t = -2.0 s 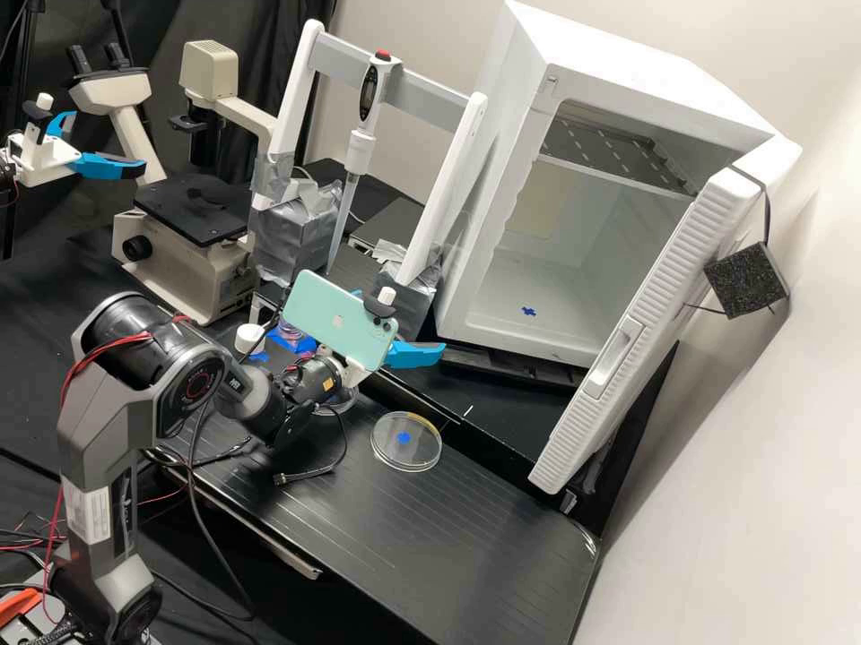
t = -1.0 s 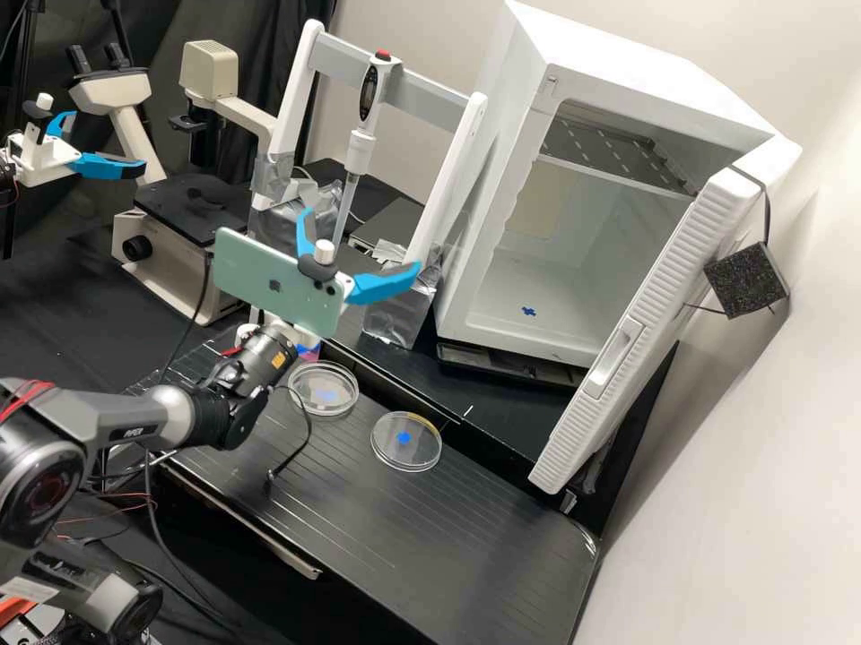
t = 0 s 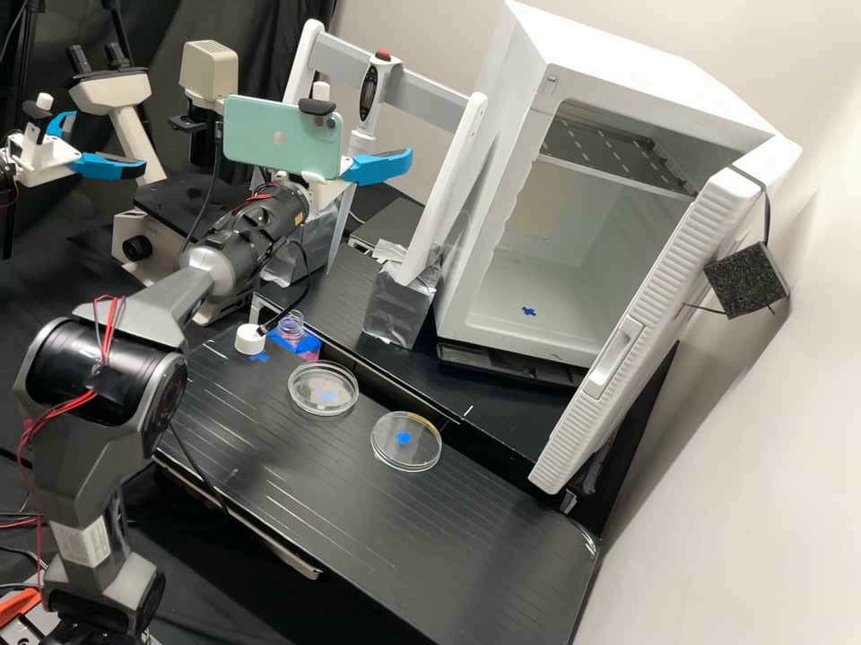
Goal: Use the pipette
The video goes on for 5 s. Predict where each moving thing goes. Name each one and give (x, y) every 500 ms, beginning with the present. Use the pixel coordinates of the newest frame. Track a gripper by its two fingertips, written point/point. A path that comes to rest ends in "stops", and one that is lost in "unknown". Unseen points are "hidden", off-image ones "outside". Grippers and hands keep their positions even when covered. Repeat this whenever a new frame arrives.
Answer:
white pipette with red button: (359, 153) (359, 153) (359, 153) (359, 153) (360, 153) (360, 153) (361, 149) (363, 140) (366, 131) (362, 155) (338, 181)
robot's right gripper: (375, 144)/(349, 137) (385, 144)/(361, 137) (388, 149)/(363, 142) (387, 145)/(363, 138) (381, 144)/(356, 138) (378, 144)/(354, 137) (378, 143)/(354, 136) (374, 131)/(349, 123) (383, 117)/(357, 107) (383, 147)/(356, 133) (357, 178)/(330, 165)

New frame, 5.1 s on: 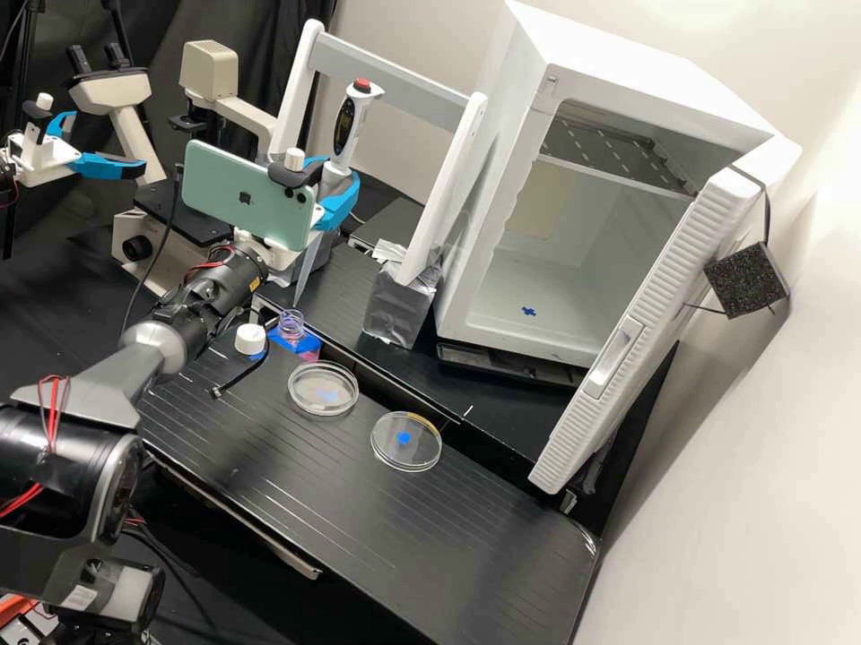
white pipette with red button: (332, 185) (330, 204) (319, 230) (305, 255) (301, 263) (312, 239) (323, 208) (341, 234) (368, 282) (376, 299) (371, 293)
robot's right gripper: (353, 180)/(327, 167) (350, 197)/(325, 185) (336, 223)/(312, 210) (320, 252)/(296, 240) (316, 260)/(292, 249) (328, 238)/(303, 226) (340, 204)/(314, 191) (353, 213)/(324, 199) (401, 284)/(373, 264) (402, 307)/(376, 285) (396, 292)/(368, 271)

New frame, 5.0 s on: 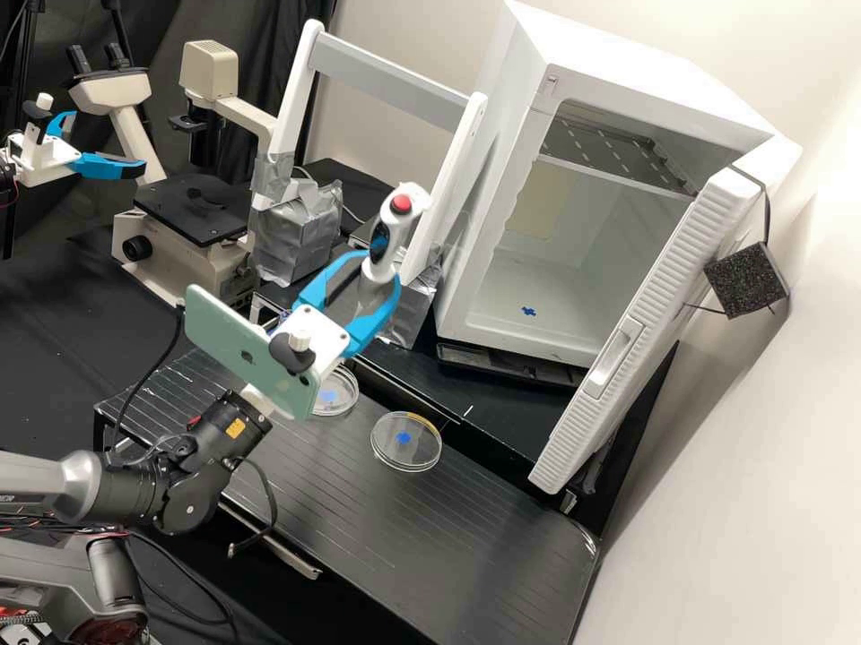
white pipette with red button: (371, 293) (311, 178) (318, 119) (332, 119) (321, 134) (340, 122) (352, 124) (354, 136) (356, 143) (358, 148) (359, 153)
robot's right gripper: (396, 292)/(368, 271) (306, 141)/(271, 134) (355, 112)/(325, 105) (375, 113)/(348, 104) (345, 130)/(317, 122) (364, 98)/(335, 89) (376, 115)/(349, 105) (376, 124)/(349, 114) (377, 131)/(351, 121) (415, 152)/(317, 116) (415, 151)/(318, 116)

